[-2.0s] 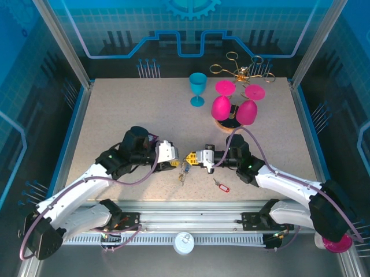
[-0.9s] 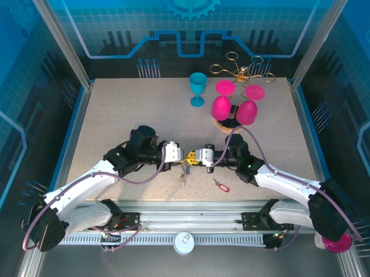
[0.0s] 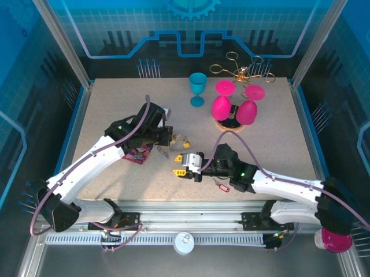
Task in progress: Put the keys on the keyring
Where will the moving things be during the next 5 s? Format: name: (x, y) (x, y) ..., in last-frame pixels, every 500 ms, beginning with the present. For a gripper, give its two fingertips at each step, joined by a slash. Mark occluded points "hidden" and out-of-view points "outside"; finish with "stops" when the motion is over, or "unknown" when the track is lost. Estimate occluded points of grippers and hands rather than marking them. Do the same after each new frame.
metal keyring disc with small rings: (168, 145) (171, 145) (174, 151) (173, 149) (173, 150) (174, 151) (173, 152) (172, 151) (173, 151) (176, 152) (180, 154)
key with blue tag: (165, 154) (171, 156) (174, 169) (172, 161) (174, 163) (175, 164) (176, 165) (176, 165) (176, 165) (179, 168) (183, 171)
robot's left gripper: (170, 136)/(170, 136) (172, 139)/(172, 138) (173, 140)/(174, 140) (174, 140)/(174, 140) (174, 143)/(174, 143) (171, 145)/(171, 145) (172, 145)/(172, 144) (172, 145)/(172, 144) (172, 145)/(172, 145) (157, 138)/(169, 127) (171, 139)/(175, 149)
robot's right gripper: (175, 170)/(176, 161) (176, 154)/(181, 144) (176, 150)/(179, 144) (179, 146)/(179, 145) (183, 147)/(183, 147) (188, 156)/(190, 148) (175, 149)/(177, 145) (173, 147)/(175, 143) (173, 145)/(173, 143) (177, 143)/(177, 143) (184, 145)/(184, 144)

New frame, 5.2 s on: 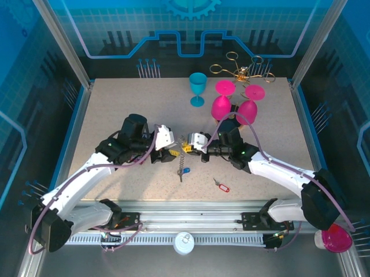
key with blue tag: (184, 173) (185, 173) (187, 173) (189, 174) stops
key with yellow tag: hidden hidden hidden hidden hidden (185, 156) (186, 155) (188, 151) (185, 148) (180, 144) (181, 143)
robot's left gripper: (177, 144)/(179, 153) (181, 146)/(181, 152) (182, 151)/(182, 151) (183, 151)/(183, 151) (182, 151)/(182, 152) (181, 154)/(181, 155) (181, 154)/(181, 154) (182, 150)/(182, 150) stops
robot's right gripper: (184, 148)/(184, 147) (184, 151)/(184, 151) (185, 150)/(185, 150) (187, 150)/(188, 145) (193, 153)/(194, 145) (190, 155)/(190, 148) (188, 154)/(188, 151) (187, 151)/(187, 150) (191, 152)/(192, 146) (189, 153)/(190, 147) (188, 148)/(188, 148)

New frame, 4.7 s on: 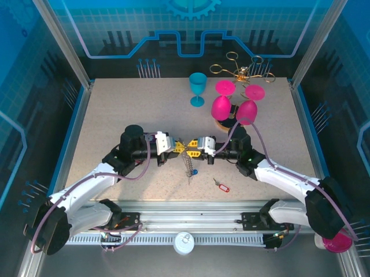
metal keyring disc with small rings: (187, 157) (185, 154) (185, 157) (186, 156) (187, 156) (186, 155) (185, 152) (185, 155) (186, 153) (185, 152) (188, 149)
key with blue tag: (193, 174) (190, 174) (190, 176) (191, 175) (190, 176) (190, 175) (189, 174) (190, 175) (189, 174) (189, 173) (198, 165)
robot's left gripper: (184, 148)/(184, 149) (184, 145)/(184, 148) (184, 150)/(184, 150) (185, 149)/(185, 149) (185, 148)/(185, 148) (185, 146)/(185, 146) (184, 144)/(184, 144) (184, 146)/(184, 146) (185, 145)/(185, 145) (185, 143)/(185, 143) (186, 140)/(186, 140)
robot's right gripper: (188, 152)/(188, 146) (186, 147)/(186, 147) (189, 149)/(189, 144) (190, 148)/(191, 142) (190, 150)/(191, 145) (187, 146)/(188, 146) (187, 145)/(187, 144) (192, 156)/(194, 144) (189, 148)/(191, 139) (189, 144)/(189, 144) (188, 143)/(188, 142)

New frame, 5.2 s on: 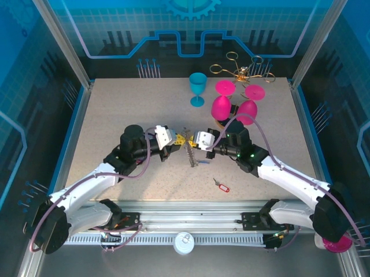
metal keyring disc with small rings: (190, 148) (185, 151) (188, 150) (178, 149) (156, 151) (154, 155) (171, 158) (188, 161) (195, 162) stops
key with blue tag: (202, 162) (187, 169) (191, 169) (182, 168) (169, 164) (163, 163) (166, 160) (169, 158) stops
key with yellow tag: (180, 137) (181, 139) (183, 140) hidden hidden hidden hidden (200, 170) stops
robot's left gripper: (185, 140)/(185, 140) (184, 142)/(184, 143) (183, 137)/(186, 147) (148, 120)/(167, 133) (100, 124)/(121, 116) (103, 125)/(124, 116) (133, 126)/(151, 122) (149, 136)/(164, 133) (159, 143)/(172, 138) (170, 148)/(181, 142) (165, 146)/(176, 140)
robot's right gripper: (190, 141)/(191, 140) (192, 142)/(192, 141) (192, 140)/(192, 139) (185, 135)/(185, 135) (154, 136)/(154, 136) (167, 141)/(167, 140) (204, 147)/(204, 147) (216, 155)/(216, 155) (215, 152)/(220, 142) (211, 142)/(216, 140) (198, 144)/(202, 143)

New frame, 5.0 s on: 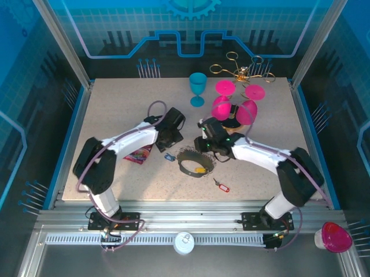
metal keyring disc with small rings: (195, 162) (195, 162) (195, 162) (191, 161) (186, 159) (183, 160) (183, 160) (181, 156) (181, 153) (184, 149) (188, 145)
key with blue tag: (170, 157) (170, 157) (170, 157) hidden hidden (166, 163) (169, 170) hidden hidden hidden hidden
key with yellow tag: (200, 170) (200, 170) (200, 170) (197, 175) (195, 179) (200, 169) (199, 166) (199, 163) (201, 163) hidden hidden
key with yellow tag: (216, 155) (216, 155) (216, 155) (211, 161) (206, 168) hidden hidden hidden hidden hidden hidden
robot's left gripper: (165, 146)/(176, 139) (142, 148)/(153, 139) (141, 148)/(152, 139) (139, 142)/(152, 133) (157, 129)/(169, 135) (163, 132)/(171, 143) (168, 134)/(175, 149) (173, 145)/(178, 154) (176, 149)/(176, 149) (176, 149)/(176, 150) (176, 144)/(176, 145)
robot's right gripper: (197, 144)/(202, 143) (187, 147)/(191, 146) (187, 149)/(189, 148) (187, 146)/(187, 146) (185, 146)/(185, 145) (183, 147)/(183, 146) (183, 148)/(183, 147) (181, 144)/(181, 144) (180, 146)/(181, 139) (194, 144)/(196, 139) (190, 150)/(191, 148)

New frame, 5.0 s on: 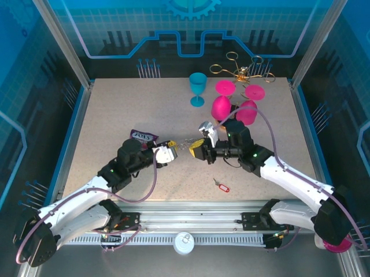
metal keyring disc with small rings: (188, 145) (189, 143) (189, 144) (190, 144) (190, 144) (190, 144) (190, 144) (188, 148) (186, 152) (184, 157) (182, 162)
robot's left gripper: (176, 144)/(176, 145) (177, 143)/(177, 144) (178, 144)/(179, 145) (179, 144)/(179, 145) (179, 144)/(179, 145) (178, 145)/(179, 146) (178, 146)/(178, 146) (177, 146)/(179, 152) (172, 148)/(177, 161) (162, 133)/(170, 142) (165, 140)/(169, 146)
robot's right gripper: (190, 149)/(191, 147) (186, 154)/(187, 151) (186, 151)/(186, 149) (188, 150)/(189, 147) (189, 149)/(190, 146) (189, 148)/(190, 146) (188, 148)/(188, 147) (188, 146)/(188, 146) (189, 148)/(189, 148) (184, 157)/(184, 156) (183, 161)/(183, 160)

